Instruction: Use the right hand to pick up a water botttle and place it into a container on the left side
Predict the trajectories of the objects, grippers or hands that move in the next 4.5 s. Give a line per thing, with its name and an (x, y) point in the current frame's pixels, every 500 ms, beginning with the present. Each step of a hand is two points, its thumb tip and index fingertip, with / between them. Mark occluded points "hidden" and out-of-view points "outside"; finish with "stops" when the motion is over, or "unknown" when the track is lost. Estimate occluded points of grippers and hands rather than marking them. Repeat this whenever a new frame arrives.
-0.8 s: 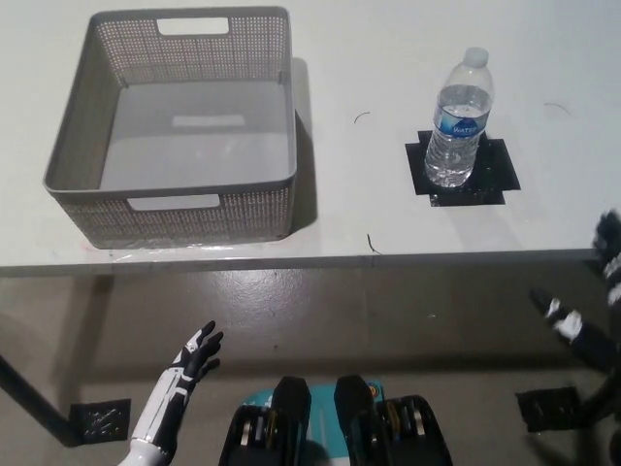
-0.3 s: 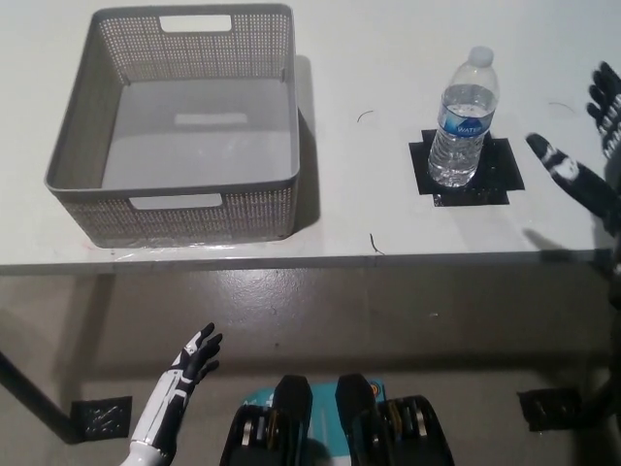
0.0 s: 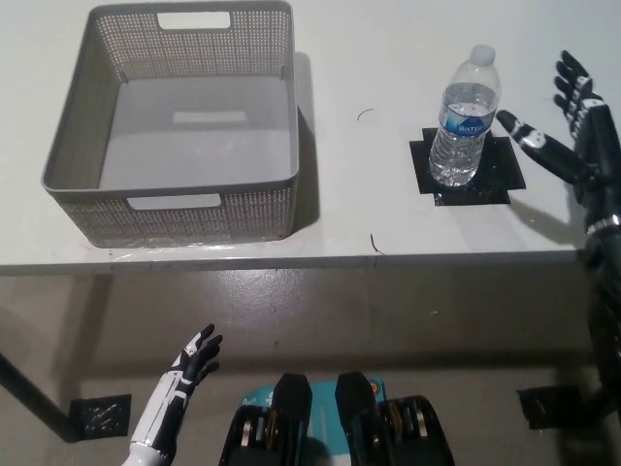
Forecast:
clear water bottle with blue label: (462, 122) (462, 122) (451, 119) (444, 83) (410, 34) (264, 21) (248, 54) (248, 94) (245, 126) (245, 126)
left robot hand: (217, 349)/(213, 325) (217, 349)/(213, 325) (218, 347)/(213, 324) (217, 346)/(211, 323) (216, 345)/(210, 321) (219, 345)/(214, 322) (227, 338)/(223, 316) (235, 337)/(231, 315) (241, 339)/(238, 317) (241, 344)/(238, 321)
right robot hand: (500, 115)/(565, 52) (459, 121)/(512, 72) (416, 141)/(457, 107) (415, 107)/(448, 81) (385, 52)/(410, 32) (236, 18)/(263, 1) (225, 71)/(259, 27) (237, 81)/(279, 17) (266, 97)/(315, 18) (355, 180)/(405, 90)

